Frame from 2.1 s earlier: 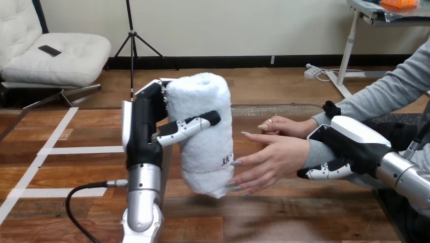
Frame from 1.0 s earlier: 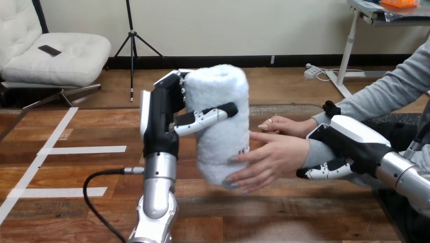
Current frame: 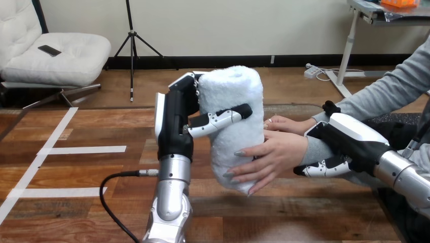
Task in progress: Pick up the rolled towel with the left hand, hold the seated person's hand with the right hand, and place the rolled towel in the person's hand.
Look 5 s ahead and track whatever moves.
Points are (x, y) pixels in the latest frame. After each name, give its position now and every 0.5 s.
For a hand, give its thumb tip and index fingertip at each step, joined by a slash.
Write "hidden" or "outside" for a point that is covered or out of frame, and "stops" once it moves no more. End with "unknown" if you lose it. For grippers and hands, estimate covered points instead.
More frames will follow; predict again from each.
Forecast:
white rolled towel: (234, 129) (238, 130) (240, 132) (241, 133) (242, 134) (244, 134) (246, 135) (249, 134) (250, 130) (250, 126) (250, 124)
left robot hand: (251, 109)/(228, 79) (254, 110)/(231, 80) (257, 112)/(233, 81) (258, 113)/(234, 83) (259, 114)/(235, 84) (261, 114)/(237, 84) (262, 115)/(239, 83) (262, 112)/(239, 82) (256, 102)/(233, 76) (245, 93)/(227, 68) (237, 87)/(225, 65)
human hand (nearer) on the left: (251, 131)/(234, 153) (254, 133)/(237, 152) (255, 133)/(237, 154) (256, 134)/(236, 154) (257, 134)/(238, 154) (258, 134)/(239, 154) (259, 135)/(240, 155) (259, 135)/(241, 153) (259, 132)/(239, 147) (259, 128)/(238, 143) (258, 126)/(238, 140)
human hand (farther) on the right: (263, 126)/(269, 131) (264, 126)/(270, 131) (266, 126)/(272, 131) (266, 126)/(272, 131) (267, 126)/(273, 131) (269, 126)/(275, 131) stops

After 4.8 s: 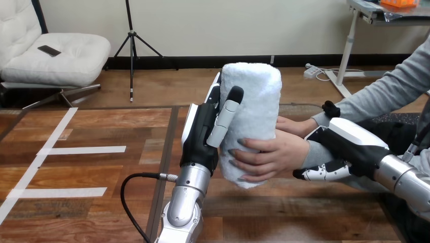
white rolled towel: (250, 124) (250, 123) (249, 120) (248, 117) (247, 115) (246, 121) (245, 135) (245, 135) (243, 131) (243, 136) (246, 136)
left robot hand: (238, 89)/(225, 66) (236, 85)/(224, 64) (235, 84)/(224, 62) (234, 83)/(224, 60) (232, 81)/(223, 58) (230, 82)/(223, 60) (228, 80)/(222, 58) (227, 76)/(220, 54) (218, 75)/(214, 50) (195, 85)/(194, 52) (177, 106)/(180, 70)
right robot hand: (294, 174)/(305, 140) (293, 173)/(305, 140) (291, 168)/(302, 138) (290, 164)/(299, 136) (288, 160)/(296, 134) (289, 162)/(291, 134) (290, 163)/(287, 138) (292, 158)/(286, 133) (297, 148)/(286, 125) (309, 134)/(293, 110) (323, 122)/(300, 89)
human hand (nearer) on the left: (259, 127)/(238, 141) (258, 125)/(237, 139) (257, 123)/(236, 137) (256, 121)/(234, 134) (255, 119)/(232, 132) (254, 124)/(232, 138) (254, 135)/(232, 150) (253, 135)/(231, 150) (252, 132)/(230, 147) (253, 136)/(231, 154) (256, 137)/(234, 154)

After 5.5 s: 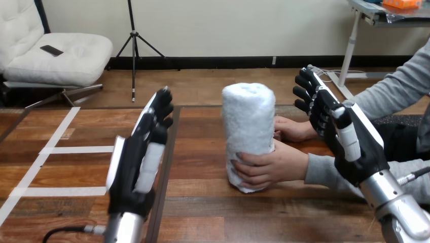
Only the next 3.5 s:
white rolled towel: (249, 137) (254, 136) (261, 138) stops
left robot hand: (160, 127)/(167, 88) (146, 143)/(153, 103) (132, 148)/(137, 104) (123, 147)/(132, 99) (112, 147)/(127, 95) (102, 149)/(118, 92) (103, 149)/(116, 91) (105, 146)/(115, 81)
right robot hand: (336, 109)/(307, 67) (347, 113)/(305, 69) (354, 117)/(303, 68) (359, 115)/(300, 56) (363, 115)/(297, 52) (363, 118)/(294, 54) (361, 120)/(290, 56) (356, 122)/(286, 60)
human hand (nearer) on the left: (258, 138)/(236, 154) (262, 140)/(239, 154) (267, 144)/(246, 157) (274, 146)/(253, 159) stops
human hand (farther) on the right: (271, 126)/(277, 136) (274, 127)/(280, 137) (279, 128)/(285, 137) stops

